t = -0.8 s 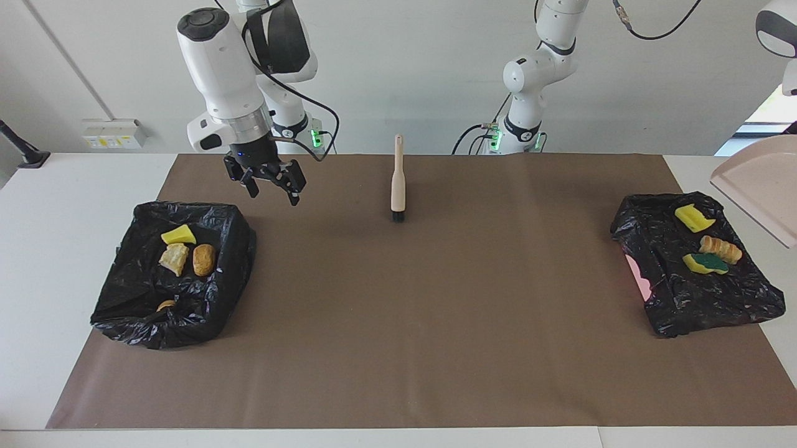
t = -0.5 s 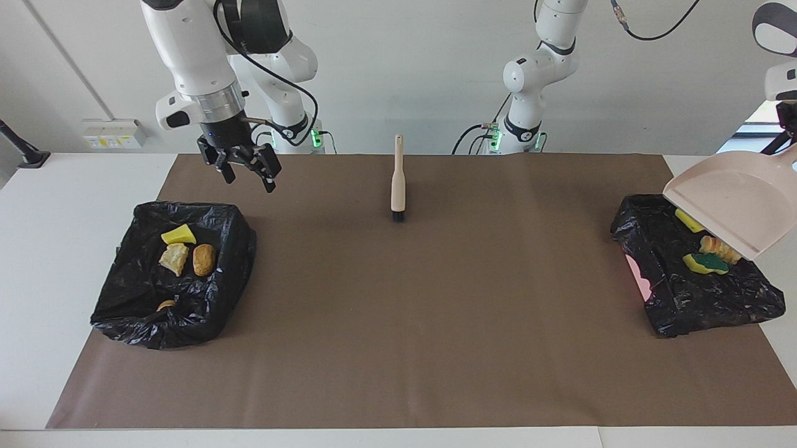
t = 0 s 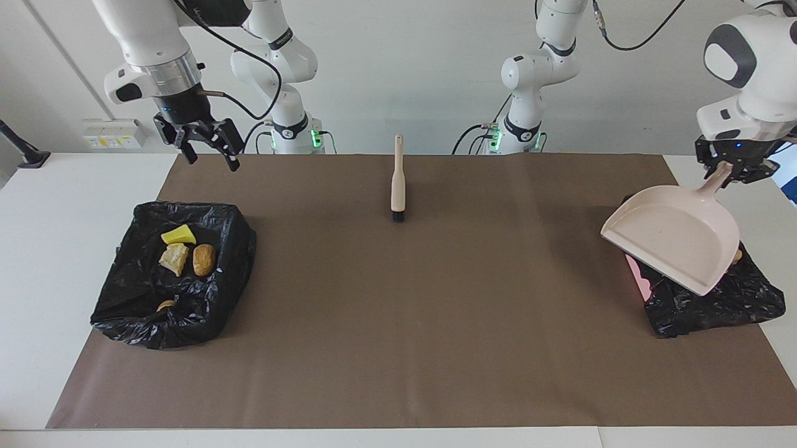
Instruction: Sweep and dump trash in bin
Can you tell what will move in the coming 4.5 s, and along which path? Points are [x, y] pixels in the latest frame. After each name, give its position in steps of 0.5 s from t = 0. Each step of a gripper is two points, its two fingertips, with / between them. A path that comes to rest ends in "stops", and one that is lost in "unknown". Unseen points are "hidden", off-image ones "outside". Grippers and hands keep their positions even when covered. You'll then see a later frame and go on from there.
pink dustpan: [674, 235] [548, 270] [475, 288] [428, 306] [413, 315] [403, 325] stops
robot's left gripper: [667, 188]/[682, 195] [558, 210]/[572, 214] [466, 232]/[479, 234] [413, 254]/[425, 255] [398, 273]/[409, 273] [394, 271]/[426, 271] [444, 237]/[483, 240] [529, 185]/[572, 191] [593, 148]/[640, 155] [605, 134]/[653, 140]

